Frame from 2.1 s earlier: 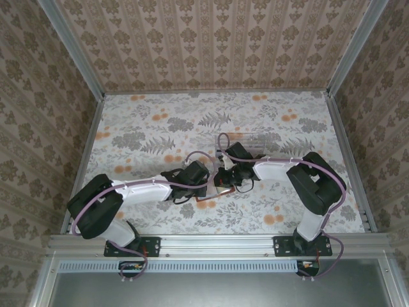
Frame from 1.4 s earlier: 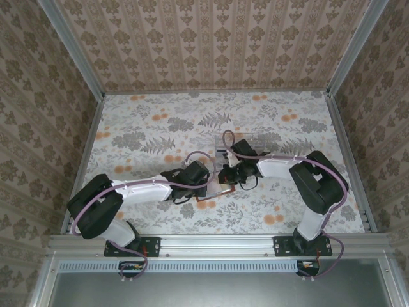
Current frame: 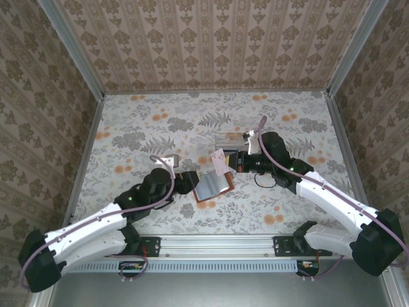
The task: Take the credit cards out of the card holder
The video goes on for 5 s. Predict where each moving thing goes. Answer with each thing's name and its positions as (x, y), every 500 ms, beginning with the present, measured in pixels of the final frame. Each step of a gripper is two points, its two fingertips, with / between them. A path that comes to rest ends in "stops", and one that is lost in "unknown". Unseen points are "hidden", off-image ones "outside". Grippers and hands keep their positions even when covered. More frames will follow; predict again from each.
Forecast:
first pink floral card: (220, 162) (210, 153) (209, 152) (208, 154) (207, 155) (207, 155) (207, 154) (208, 154) (218, 157) (224, 159) hidden
robot's left gripper: (188, 174)/(197, 174) (196, 169)/(202, 168) (199, 165)/(204, 165) (193, 160)/(197, 159) (201, 162)/(204, 161) (204, 159)/(204, 159) (204, 158)/(204, 158) (197, 159)/(205, 157) (177, 163)/(188, 161) (174, 168)/(185, 167) (173, 171)/(184, 171)
robot's right gripper: (226, 160)/(227, 160) (219, 152)/(219, 152) (217, 151)/(217, 152) (218, 153)/(218, 153) (216, 154)/(216, 155) (213, 154)/(216, 156) (212, 154)/(213, 155) (214, 153)/(214, 153) (226, 153)/(226, 152) (237, 159)/(237, 159) (253, 160)/(253, 159)

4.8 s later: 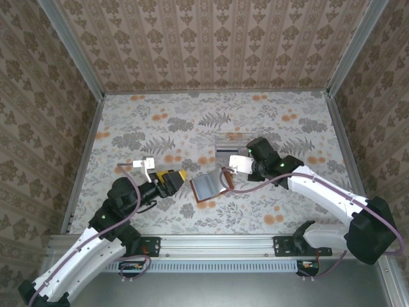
robot's left gripper: (174, 171)/(185, 172) (173, 171)/(183, 171) (172, 171)/(183, 171) (171, 171)/(183, 171) (171, 171)/(182, 171) (171, 171)/(182, 171) (173, 178)/(185, 175) (180, 187)/(191, 183) (186, 189)/(196, 185) (189, 187)/(197, 184) (190, 187)/(198, 184)
robot's right gripper: (248, 164)/(248, 164) (252, 156)/(252, 155) (252, 154)/(252, 154) (253, 154)/(253, 154) (252, 155)/(252, 149) (250, 154)/(252, 145) (236, 136)/(243, 130) (223, 173)/(231, 170) (226, 184)/(231, 182) (220, 188)/(225, 187) (220, 188)/(224, 187)

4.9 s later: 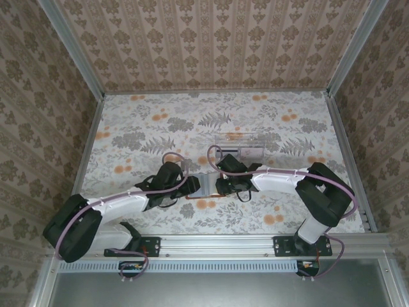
brown card holder: (206, 185) (206, 185) (205, 184) (206, 184) (206, 184) (209, 184) stops
robot's left gripper: (190, 186)/(198, 184) (192, 187)/(199, 184) (193, 185)/(206, 181) (193, 185)/(209, 181) (189, 181)/(197, 178) (191, 182)/(197, 181) (199, 182)/(205, 180) (200, 181)/(205, 179) (200, 181)/(206, 179) (205, 181)/(211, 180) (209, 183)/(213, 182)
robot's right gripper: (220, 188)/(224, 187) (219, 188)/(224, 187) (218, 188)/(224, 187) (221, 185)/(228, 184) (215, 178)/(219, 178) (215, 180)/(218, 180) (219, 183)/(222, 183) (222, 178)/(225, 177) (227, 178)/(231, 178) (228, 180)/(229, 180) (227, 180)/(227, 180)

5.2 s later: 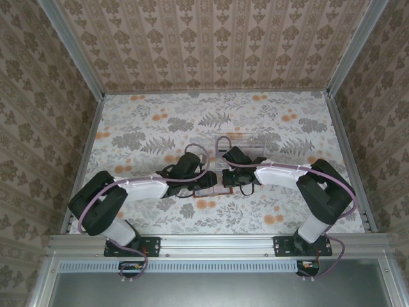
second pink floral card: (220, 182) (220, 182) (220, 182) (219, 182) (219, 182) (219, 182) (219, 182) (219, 182) (218, 182) (215, 182) (211, 181)
robot's left gripper: (212, 181)/(216, 180) (210, 184)/(214, 183) (211, 184)/(216, 183) (213, 184)/(214, 184) (207, 182)/(207, 182) (212, 182)/(213, 181) (211, 184)/(215, 183) (212, 184)/(215, 183) (213, 184)/(213, 184) (210, 184)/(210, 184) (205, 184)/(205, 184)

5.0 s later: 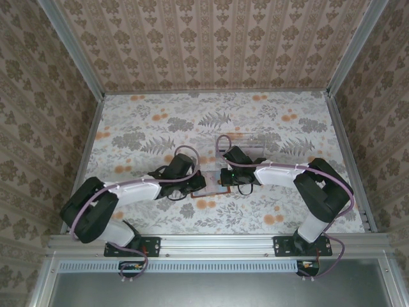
second pink floral card: (210, 181) (198, 178) (197, 172) (201, 167) (203, 165) (207, 162) (217, 157) hidden hidden hidden hidden
robot's left gripper: (204, 184)/(204, 184) (193, 181)/(193, 181) (191, 175)/(191, 175) (195, 170)/(195, 170) (195, 169)/(195, 169) (187, 171)/(196, 168) (179, 173)/(190, 171) (176, 177)/(187, 177) (175, 179)/(186, 179) stops
robot's right gripper: (224, 179)/(225, 179) (223, 179)/(226, 179) (217, 165)/(222, 165) (206, 164)/(208, 165) (206, 164)/(206, 164) (212, 161)/(213, 161) (232, 152)/(233, 152) (246, 158)/(246, 157) (252, 159)/(252, 159) (252, 155)/(252, 155) (250, 155)/(250, 155)

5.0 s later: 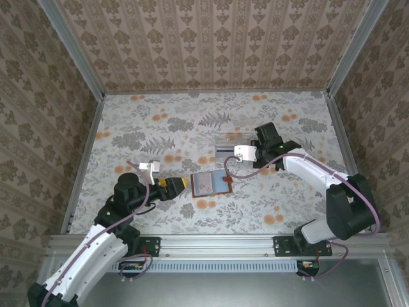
robot's left gripper: (174, 180)/(186, 180) (174, 180)/(186, 180) (174, 180)/(186, 180) (174, 180)/(186, 180) (174, 180)/(186, 180) (174, 180)/(186, 180) (174, 181)/(186, 180) (179, 186)/(186, 184) (191, 183)/(191, 183) (195, 185)/(195, 185) (194, 186)/(194, 186)
robot's right gripper: (251, 155)/(251, 155) (249, 156)/(249, 152) (249, 153)/(250, 147) (248, 152)/(249, 144) (247, 149)/(249, 141) (247, 147)/(249, 139) (243, 128)/(248, 121) (224, 155)/(229, 152) (214, 178)/(217, 178) (210, 183)/(213, 184) (210, 183)/(213, 184)

